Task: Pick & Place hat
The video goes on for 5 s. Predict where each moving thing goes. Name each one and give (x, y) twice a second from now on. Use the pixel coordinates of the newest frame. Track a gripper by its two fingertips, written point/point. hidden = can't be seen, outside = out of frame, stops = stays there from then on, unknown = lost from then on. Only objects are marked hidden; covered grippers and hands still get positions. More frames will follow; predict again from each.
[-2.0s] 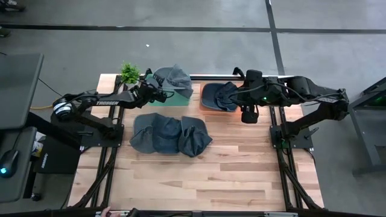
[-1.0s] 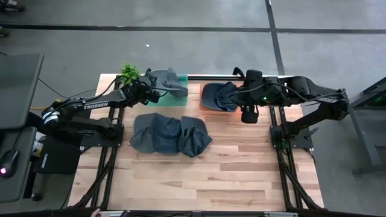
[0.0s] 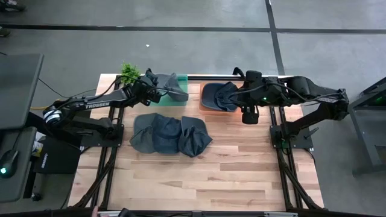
robot's left gripper: (158, 82)/(156, 86) (151, 73)/(150, 80) (146, 71)/(148, 78) (160, 90)/(161, 94) (168, 111)/(168, 111) (170, 122)/(170, 122) (174, 125)/(174, 125) (177, 129)/(177, 129) stops
robot's right gripper: (234, 103)/(235, 92) (234, 103)/(235, 93) (234, 104)/(235, 93) (232, 109)/(233, 99) (220, 122)/(221, 112) (212, 133)/(214, 125) (216, 136)/(219, 132) (217, 137)/(219, 137) (205, 145)/(209, 145) (207, 142)/(212, 143) (205, 140)/(210, 141)

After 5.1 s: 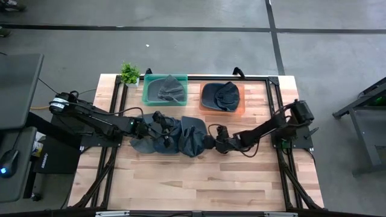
dark slate cap: (194, 137) (192, 136) (195, 136) (200, 137) (207, 144) (217, 144) (224, 142) (225, 145) (223, 147) stops
robot's left gripper: (178, 127)/(178, 127) (177, 128)/(177, 128) (177, 130)/(177, 130) (178, 130)/(178, 130) (180, 130)/(180, 130) (184, 127)/(184, 128) (194, 120)/(195, 126) (201, 118)/(200, 123) (211, 121)/(210, 126) stops
robot's right gripper: (202, 142)/(207, 142) (200, 140)/(203, 140) (199, 143)/(199, 143) (208, 138)/(208, 138) (217, 137)/(217, 137) (228, 144)/(228, 144) (235, 137)/(235, 137) (235, 142)/(235, 142) (235, 144)/(235, 144) (234, 144)/(234, 144) (231, 144)/(231, 144)

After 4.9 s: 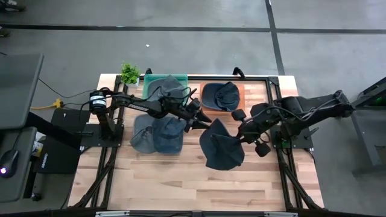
dark slate cap: (221, 146) (218, 144) (217, 137) (220, 132) (223, 126) (224, 118) (225, 106) (225, 95) (224, 92) stops
robot's left gripper: (211, 122)/(210, 128) (210, 126)/(207, 131) (210, 126)/(209, 129) (210, 126)/(210, 126) (211, 124)/(211, 124) (211, 116)/(211, 116) (209, 102)/(209, 102) (217, 94)/(217, 94) (219, 92)/(219, 92) (218, 93)/(218, 93) (215, 92)/(215, 92)
robot's right gripper: (233, 144)/(233, 144) (228, 141)/(228, 141) (227, 136)/(227, 136) (227, 132)/(227, 132) (229, 120)/(228, 113) (237, 99)/(240, 90) (252, 83)/(258, 75) (253, 88)/(259, 80) (257, 92)/(262, 84) (256, 96)/(261, 88) (256, 95)/(261, 88)

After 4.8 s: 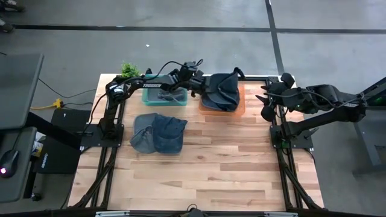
robot's left gripper: (215, 92)/(215, 92) (215, 91)/(215, 91) (217, 91)/(217, 91) (217, 91)/(218, 91) (214, 93)/(217, 92) (212, 93)/(218, 93) (203, 89)/(210, 89) (199, 85)/(206, 87) (204, 88)/(205, 89) (208, 90)/(208, 90) (205, 97)/(205, 97)

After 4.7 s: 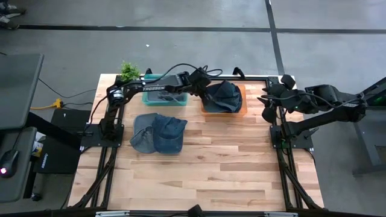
robot's left gripper: (208, 91)/(208, 91) (206, 97)/(206, 97) (195, 94)/(195, 94) (176, 103)/(176, 103) (165, 129)/(165, 129) (168, 148)/(168, 148) (167, 156)/(167, 156) (168, 153)/(168, 159) (170, 149)/(170, 157) (172, 143)/(171, 151) (173, 145)/(173, 146)

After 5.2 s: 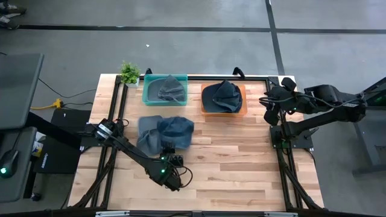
blue denim cap: (176, 132) (181, 123) (186, 114) (191, 105) (189, 104) (187, 111) (197, 119) (211, 109) (218, 102) (222, 96) (227, 94)
robot's left gripper: (175, 145)/(175, 145) (180, 137)/(180, 137) (186, 129)/(186, 129) (188, 111)/(188, 112) (186, 93)/(186, 93) (178, 105)/(179, 105) (183, 106)/(183, 106) (189, 96)/(189, 96) (196, 88)/(196, 88) (203, 89)/(203, 90) (212, 87)/(212, 87)
robot's right gripper: (260, 102)/(264, 94) (260, 102)/(264, 95) (262, 104)/(266, 97) (263, 105)/(266, 97) (263, 105)/(267, 97) (262, 110)/(265, 102) (257, 114)/(260, 106) (248, 114)/(251, 107) (242, 110)/(245, 103) (236, 103)/(239, 95) (231, 91)/(235, 84)

